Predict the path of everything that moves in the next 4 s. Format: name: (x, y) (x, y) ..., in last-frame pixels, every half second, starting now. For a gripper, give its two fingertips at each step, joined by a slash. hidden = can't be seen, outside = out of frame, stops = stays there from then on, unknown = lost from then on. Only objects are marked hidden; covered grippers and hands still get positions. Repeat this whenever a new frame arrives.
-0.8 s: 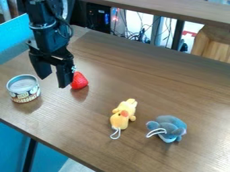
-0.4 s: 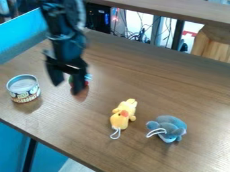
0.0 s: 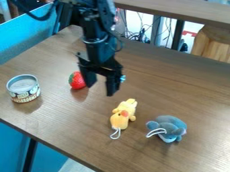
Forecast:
yellow plush duck: (124, 115) (124, 115) (123, 114) (123, 114) (109, 111) (78, 105) (56, 102) (52, 104) (50, 108)
black robot gripper: (91, 86)/(111, 95) (103, 97)/(124, 106) (113, 105)/(131, 113) (117, 107)/(130, 114) (107, 107)/(117, 112) (78, 102)/(88, 107) (58, 99)/(67, 105) (52, 99)/(64, 106) (47, 98)/(63, 106)

